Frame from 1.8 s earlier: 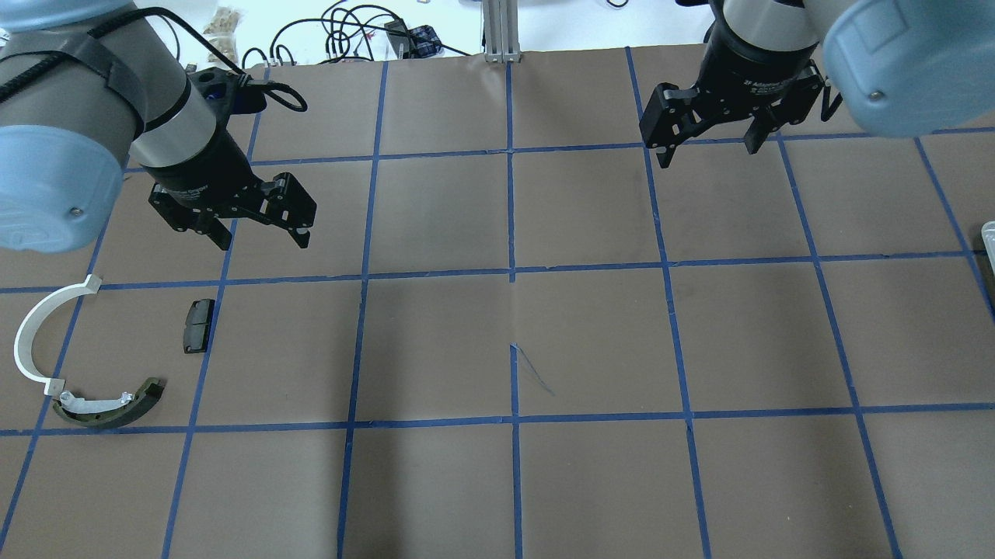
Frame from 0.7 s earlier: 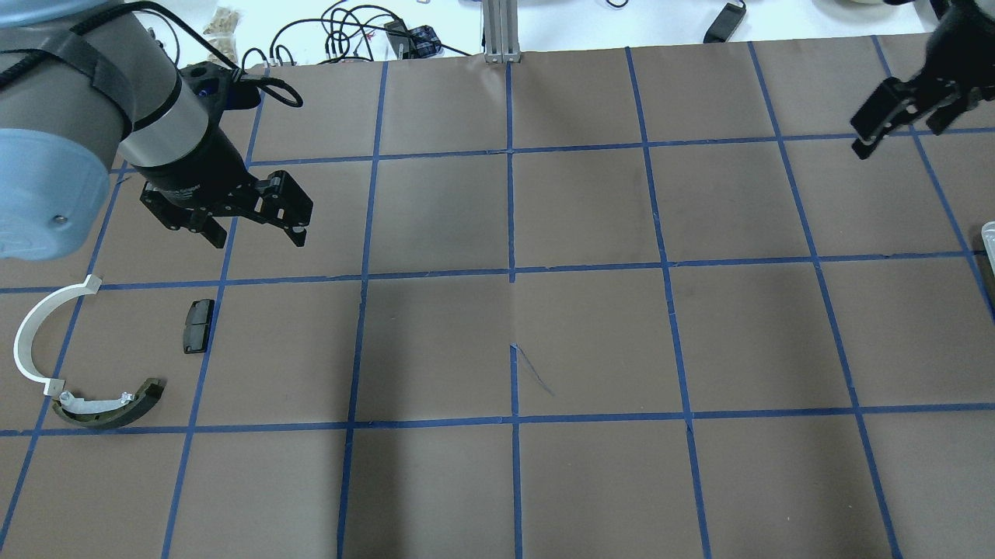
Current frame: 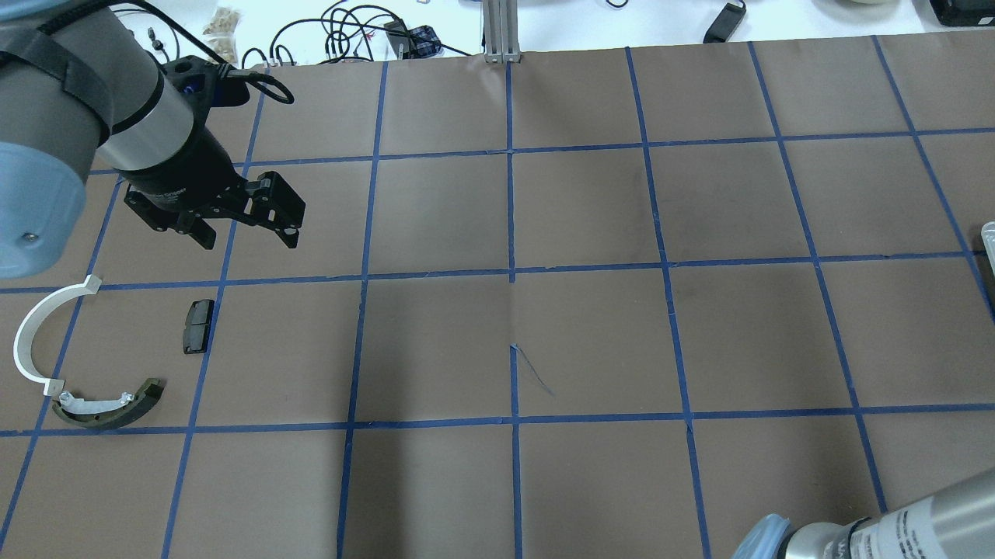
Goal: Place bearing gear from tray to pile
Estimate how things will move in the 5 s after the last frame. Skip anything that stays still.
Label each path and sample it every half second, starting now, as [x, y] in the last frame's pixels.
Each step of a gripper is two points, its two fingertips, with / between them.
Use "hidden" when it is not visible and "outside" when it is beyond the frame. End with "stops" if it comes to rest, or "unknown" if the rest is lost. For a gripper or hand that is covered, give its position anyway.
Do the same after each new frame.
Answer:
small black bearing gear: hidden hidden hidden hidden hidden hidden hidden hidden [606, 259] [561, 282] [488, 319]
robot's right gripper: outside outside outside outside outside outside outside [887, 199]/[902, 194] [682, 233]/[697, 230] [539, 284]/[554, 283] [484, 317]/[500, 316]

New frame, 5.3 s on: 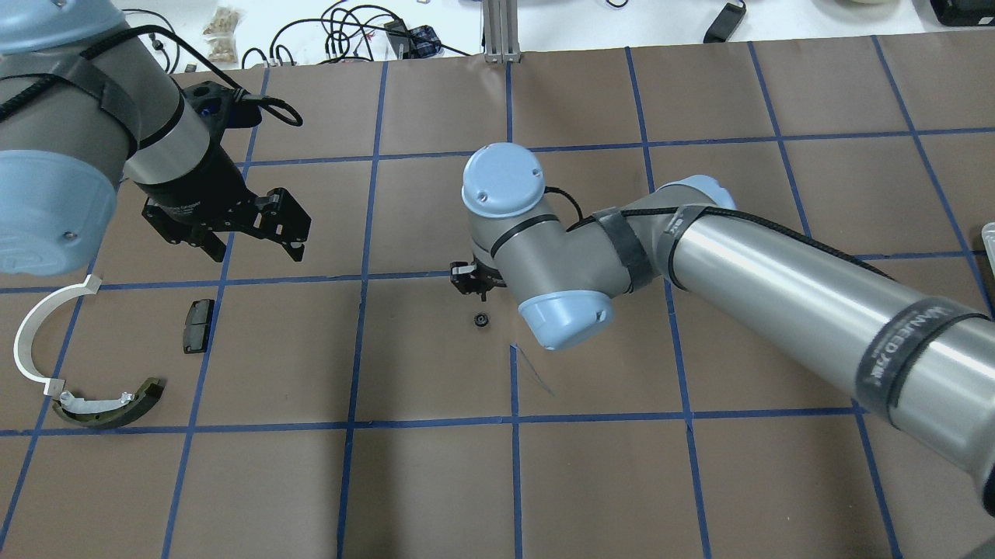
small black bearing gear: [482, 320] [482, 320] [482, 320] [482, 320] [482, 320] [482, 320] [480, 318] [442, 294] [348, 261] [241, 267] [167, 299]
robot's left gripper: [228, 256]/[299, 255] [280, 262]/[350, 258] [371, 278]/[437, 274] [420, 293]/[480, 291] [445, 311]/[501, 308] [457, 323]/[504, 323] [472, 327]/[491, 327] [452, 295]/[466, 295] [343, 255]/[357, 256] [239, 265]/[253, 266] [157, 300]/[170, 301]
robot's right gripper: [493, 293]/[525, 291] [656, 211]/[714, 191] [868, 222]/[913, 188] outside outside outside outside outside outside outside outside

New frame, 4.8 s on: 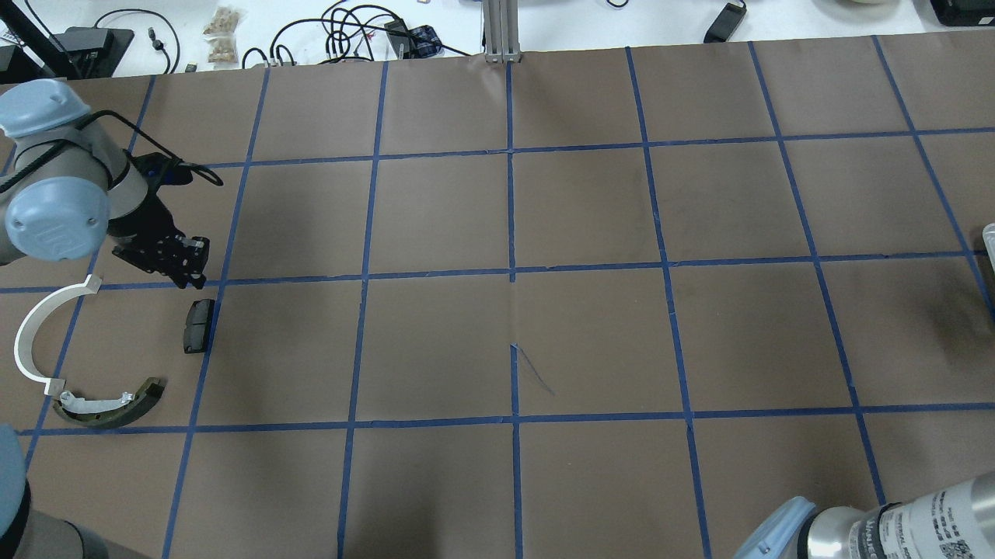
small black bearing gear: [190, 284] [137, 318] [136, 329] [140, 330] [143, 329] [143, 329] [143, 329] [143, 329] hidden hidden hidden
small black bearing gear: hidden hidden hidden hidden [542, 287] [483, 323] [480, 324] stops
robot's left gripper: [188, 284]/[202, 284] [131, 318]/[144, 318] [134, 332]/[147, 332] [109, 324]/[151, 324] [91, 290]/[144, 293] [148, 261]/[205, 262] [234, 249]/[292, 249] [330, 264]/[390, 261] [407, 297]/[464, 294] [439, 313]/[492, 312] [454, 327]/[494, 327]
robot's right gripper: outside outside [847, 223]/[856, 214] [658, 229]/[670, 224] [521, 289]/[534, 287] [481, 318]/[495, 317] [509, 269]/[562, 266] [627, 233]/[696, 224] [687, 179]/[774, 163] [689, 190]/[773, 174] [684, 188]/[769, 176]

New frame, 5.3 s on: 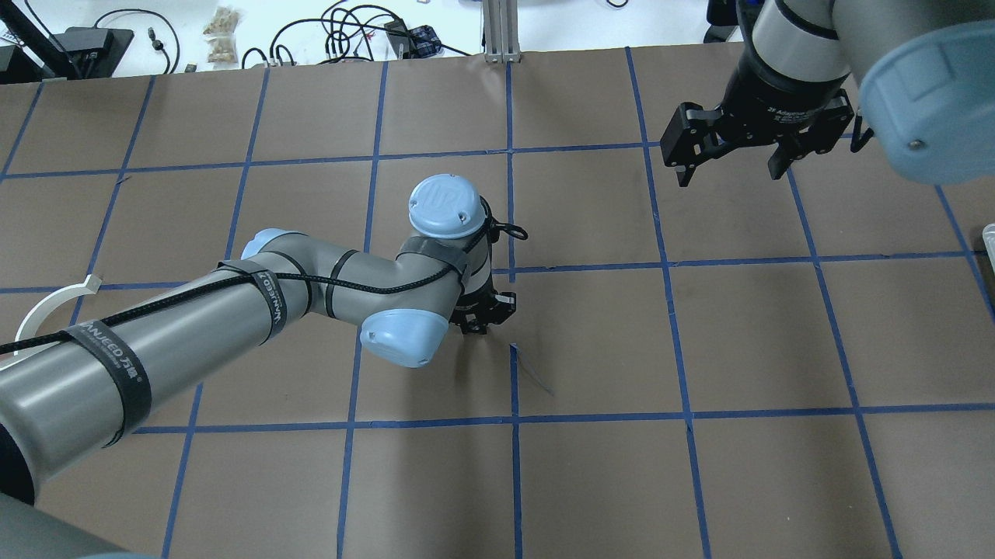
small black bearing gear: [476, 326] [423, 293] [274, 264] [205, 278] [157, 302] [114, 323] [120, 329] stops
robot's left gripper: [465, 329]/[483, 328] [424, 296]/[438, 295] [272, 259]/[286, 259] [144, 285]/[158, 283] [105, 317]/[118, 315] [111, 325]/[124, 322] [109, 329]/[126, 326] [85, 320]/[135, 311] [115, 256]/[170, 253] [169, 215]/[233, 211] [221, 207]/[291, 207]

